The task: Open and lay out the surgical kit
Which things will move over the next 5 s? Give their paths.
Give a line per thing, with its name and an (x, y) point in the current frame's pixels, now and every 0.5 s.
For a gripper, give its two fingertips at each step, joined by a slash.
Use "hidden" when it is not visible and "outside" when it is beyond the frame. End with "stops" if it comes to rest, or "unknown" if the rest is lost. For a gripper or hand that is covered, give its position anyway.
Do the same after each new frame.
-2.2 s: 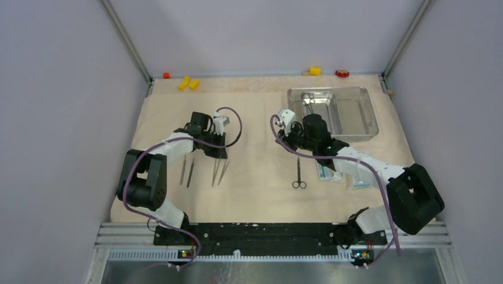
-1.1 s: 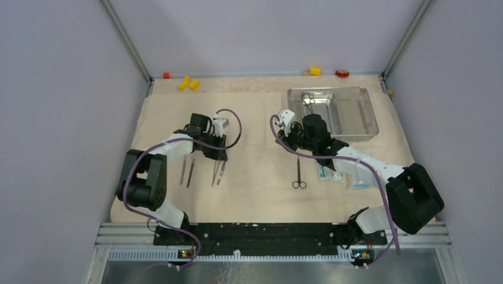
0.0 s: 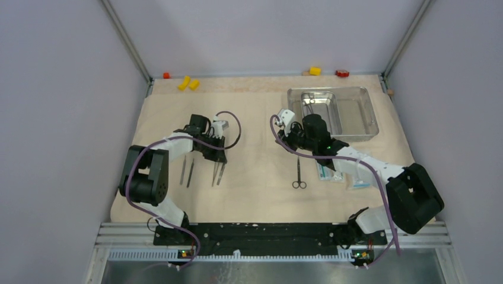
robot's left gripper: (225, 161)/(226, 162) (226, 161)/(226, 161) (227, 161)/(227, 161) (228, 161)/(228, 161) (226, 159)/(226, 159) (226, 160)/(226, 160) (225, 160)/(226, 160) (226, 161)/(227, 161) (224, 159)/(226, 159) (221, 151)/(223, 151) (205, 125)/(209, 127)
robot's right gripper: (276, 140)/(278, 137) (276, 140)/(278, 137) (276, 140)/(278, 138) (276, 141)/(278, 138) (276, 141)/(278, 139) (276, 141)/(278, 139) (276, 141)/(278, 139) (277, 141)/(278, 139) (277, 141)/(278, 139) (279, 139)/(281, 137) (306, 110)/(313, 107)

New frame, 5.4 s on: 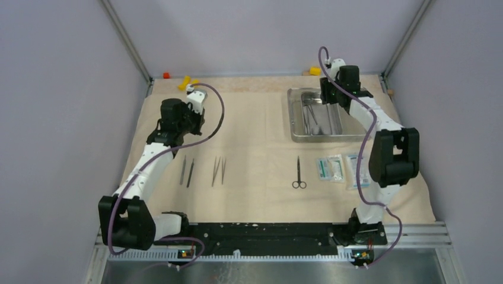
long steel tweezers: (307, 119) (307, 119) (307, 119) (307, 119) (308, 119) (314, 119) (320, 115) (321, 115) (322, 115) (318, 108) (297, 89)
robot's left gripper: (204, 121)/(204, 121) (202, 117)/(216, 125) (204, 117)/(221, 126) (205, 113)/(222, 121) (207, 113)/(224, 121) (210, 108)/(226, 117) (211, 107)/(227, 116) (212, 108)/(227, 117) (214, 109)/(229, 117) (221, 106)/(236, 112) (252, 94)/(265, 96)
robot's right gripper: (321, 97)/(330, 95) (313, 114)/(322, 111) (309, 110)/(316, 107) (305, 118)/(312, 114) (309, 121)/(314, 118) (315, 117)/(317, 116) (324, 115)/(325, 115) (325, 115)/(325, 115) (324, 114)/(324, 114) (327, 103)/(327, 103) (295, 89)/(295, 88)

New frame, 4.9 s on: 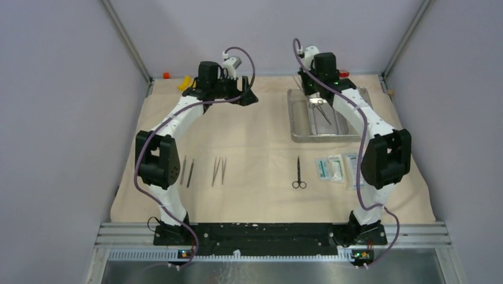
long steel tweezers: (301, 87) (282, 96) (281, 99) (282, 102) (282, 103) (283, 106) (273, 123) (252, 155) (237, 170) (231, 171) (229, 170)
robot's left gripper: (244, 96)/(258, 100) (262, 93)/(272, 90) (270, 89)/(276, 85) (275, 89)/(279, 87) (277, 90)/(278, 89) (278, 91)/(278, 91) (274, 104)/(274, 104) (258, 138)/(258, 138) (237, 154)/(237, 154) (233, 155)/(233, 155) (233, 154)/(233, 154)
robot's right gripper: (304, 86)/(304, 86) (285, 97)/(285, 96) (284, 100)/(284, 100) (283, 100)/(284, 100) (283, 101)/(283, 101) (283, 102)/(283, 102) (279, 110)/(282, 108) (280, 118)/(283, 115) (280, 120)/(284, 117) stops

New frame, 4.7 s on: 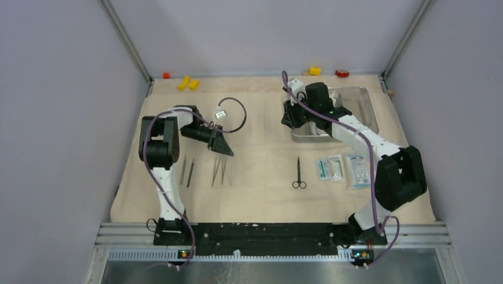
robot's left gripper: (233, 154)/(233, 154) (233, 153)/(233, 153) (233, 154)/(233, 154) (232, 153)/(232, 153) (235, 156)/(235, 156) (236, 157)/(236, 157) (236, 156)/(236, 156) (235, 154)/(236, 154) (233, 149)/(237, 149) (227, 133)/(239, 133) (219, 120)/(235, 123)
robot's right gripper: (282, 121)/(284, 119) (282, 121)/(284, 120) (282, 123)/(284, 121) (282, 123)/(284, 122) (283, 123)/(286, 122) (284, 123)/(287, 121) (284, 123)/(287, 121) (284, 123)/(286, 121) (286, 122)/(289, 120) (312, 103)/(321, 101) (316, 107)/(326, 104)

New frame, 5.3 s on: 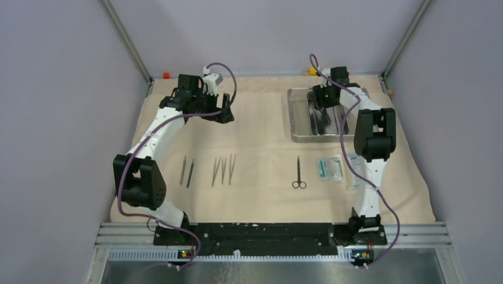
robot's right gripper: (316, 108)/(325, 105) (316, 107)/(323, 105) (316, 105)/(322, 103) (316, 105)/(322, 104) (320, 107)/(321, 107) (324, 106)/(325, 106) (326, 110)/(332, 109) (327, 118)/(331, 117) (329, 118)/(330, 118) (329, 114)/(330, 114) (334, 110)/(335, 109)

